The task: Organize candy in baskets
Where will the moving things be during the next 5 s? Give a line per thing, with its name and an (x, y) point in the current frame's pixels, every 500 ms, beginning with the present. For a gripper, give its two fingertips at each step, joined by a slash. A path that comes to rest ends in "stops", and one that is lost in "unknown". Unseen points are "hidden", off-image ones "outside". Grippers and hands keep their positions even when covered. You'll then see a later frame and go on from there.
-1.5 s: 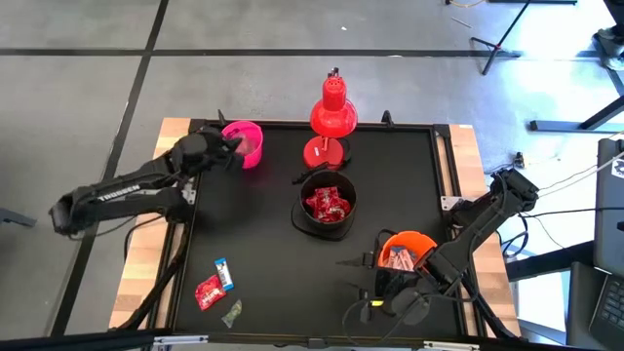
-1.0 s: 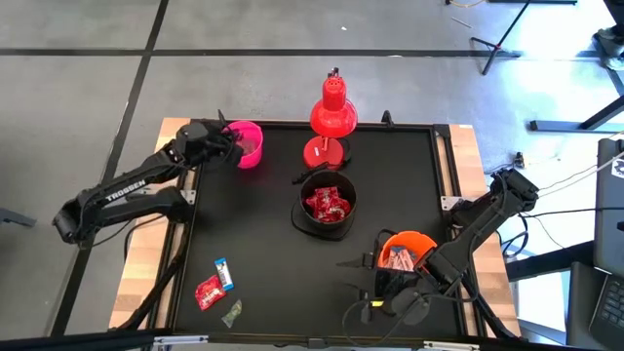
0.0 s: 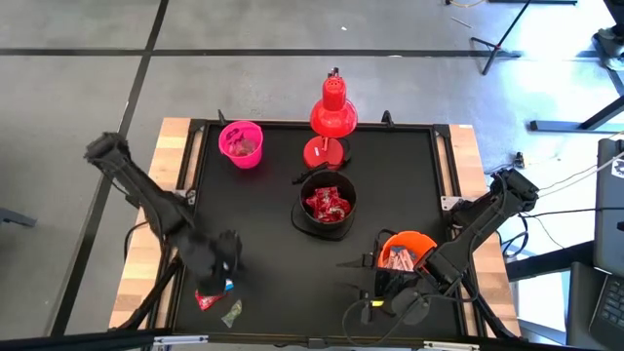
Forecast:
green wrapped candy: (232, 314) hidden hidden hidden hidden (249, 238) (246, 200) (242, 162) (242, 146) stops
left gripper: (235, 265)/(225, 272) (236, 280)/(227, 286) (236, 294)/(228, 300) (237, 308)/(229, 314) (241, 275)/(239, 279) (244, 240)/(247, 243) (242, 196)/(244, 201) (239, 153)/(242, 158) (234, 166)/(234, 172) (228, 217)/(223, 222) (222, 268)/(212, 273)

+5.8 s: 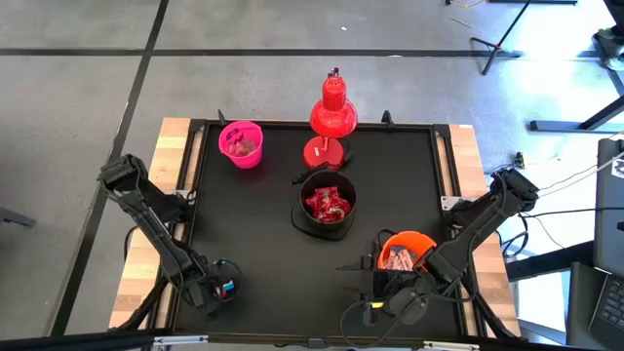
red candy packet: (210, 292) hidden (200, 294) (194, 295) (189, 296) (213, 296) (264, 286) (302, 240) (313, 202) (320, 196) (325, 198)
left gripper: (220, 290)/(205, 296) (217, 291)/(201, 299) (207, 288)/(196, 296) (199, 289)/(193, 294) (195, 290)/(192, 294) (214, 291)/(211, 294) (263, 280)/(262, 284) (305, 233)/(304, 237) (318, 188)/(317, 193) (294, 195)/(291, 204) (253, 241)/(243, 250)
right gripper: (336, 269)/(341, 288) (336, 269)/(341, 288) (336, 269)/(341, 288) (336, 269)/(341, 288) (336, 269)/(341, 288) (336, 269)/(341, 288) (333, 260)/(333, 278) (338, 254)/(334, 272) (341, 251)/(337, 268) stops

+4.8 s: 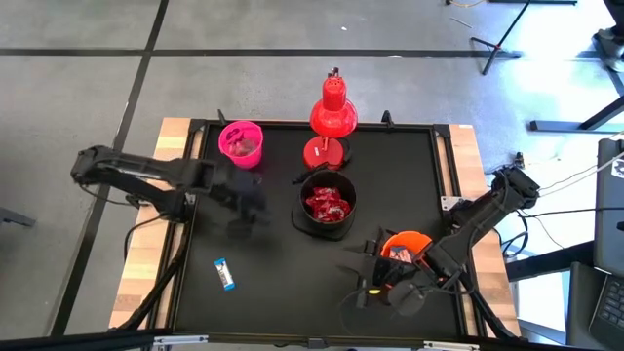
blue and white candy bar: (224, 274) (224, 274) hidden (227, 273) (232, 270) (243, 262) (276, 235) (291, 229) (296, 230) (300, 233) (307, 239)
left gripper: (270, 212)/(265, 222) (237, 269)/(222, 276) (232, 276)/(216, 282) (234, 275)/(220, 281) (238, 272)/(230, 277) (248, 265)/(245, 268) (281, 237)/(282, 240) (292, 230)/(294, 233) (293, 229)/(296, 233) (293, 232)/(296, 240) (292, 243)/(293, 251)
right gripper: (341, 249)/(336, 265) (335, 250)/(332, 267) (334, 252)/(331, 269) (333, 252)/(330, 270) (333, 253)/(330, 271) (331, 250)/(326, 267) (316, 231)/(308, 246) (303, 224)/(294, 237) (299, 227)/(293, 235) (309, 236)/(306, 240) (332, 248)/(329, 251)

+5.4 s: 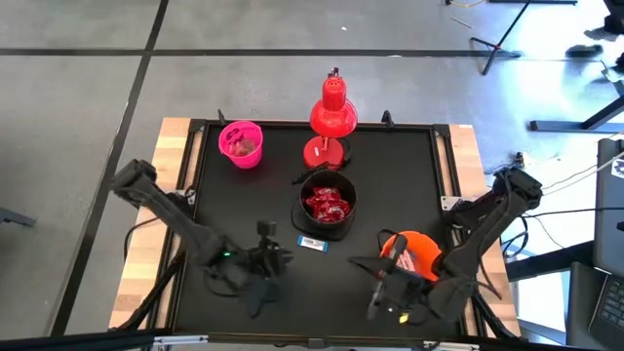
blue and white candy bar: (312, 244) (312, 244) (312, 244) (312, 244) (312, 244) (305, 258) (298, 272) (291, 287) hidden hidden hidden
left gripper: (292, 252)/(292, 260) (311, 237)/(308, 252) (311, 235)/(309, 252) (308, 237)/(306, 248) (304, 239)/(302, 245) (301, 254)/(299, 259) (298, 269)/(295, 274) (294, 285)/(292, 289) stops

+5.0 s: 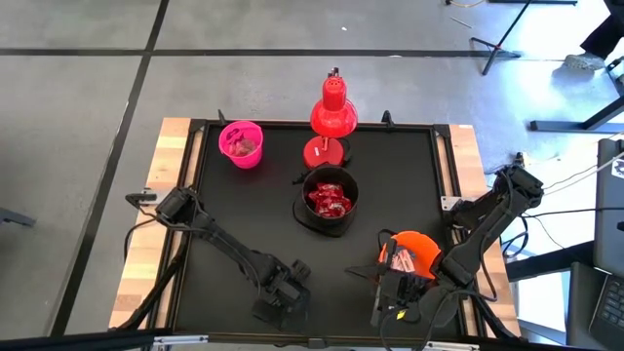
blue and white candy bar: hidden hidden (294, 278) (294, 278) (294, 278) (294, 279) (300, 274) (306, 261) (307, 245) (298, 244) (284, 238)
left gripper: (293, 284)/(290, 289) (299, 275)/(293, 287) (297, 272)/(290, 287) (291, 271)/(286, 285) (287, 271)/(283, 284) (286, 273)/(283, 280) (290, 266)/(288, 271) (294, 253)/(293, 257) (294, 239)/(295, 243) stops
right gripper: (346, 267)/(344, 270) (346, 267)/(344, 270) (346, 267)/(344, 270) (346, 267)/(344, 270) (346, 267)/(344, 270) (346, 267)/(344, 270) (346, 267)/(344, 270) (340, 266)/(339, 272) (324, 247)/(319, 262) (310, 235)/(303, 252) (311, 237)/(305, 255)

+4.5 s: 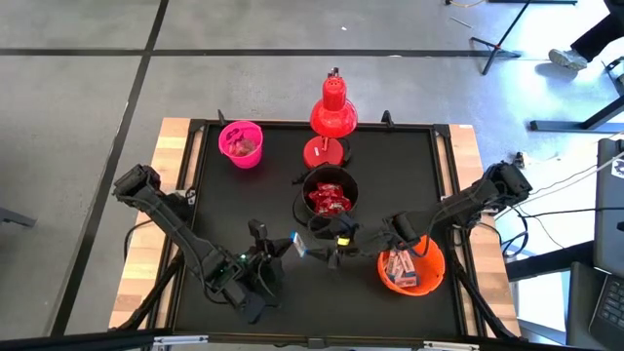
blue and white candy bar: (298, 244) (284, 238) (285, 237) (285, 237) (286, 242) (289, 256) (292, 269) (298, 271) (298, 272) (301, 272) (314, 274)
left gripper: (292, 238)/(293, 242) (293, 241)/(294, 244) (284, 243)/(291, 247) (280, 245)/(291, 248) (280, 248)/(291, 251) (285, 254)/(291, 257) (291, 259)/(292, 263) (297, 262)/(298, 266) (298, 261)/(299, 266) (296, 261)/(297, 270) (283, 262)/(285, 268)
right gripper: (310, 235)/(303, 252) (311, 237)/(305, 255) (310, 241)/(305, 259) (312, 245)/(311, 265) (314, 248)/(314, 268) (313, 248)/(313, 269) (312, 248)/(312, 270) (301, 252)/(300, 275) (294, 258)/(294, 274) (296, 268)/(297, 273) (311, 271)/(312, 276)

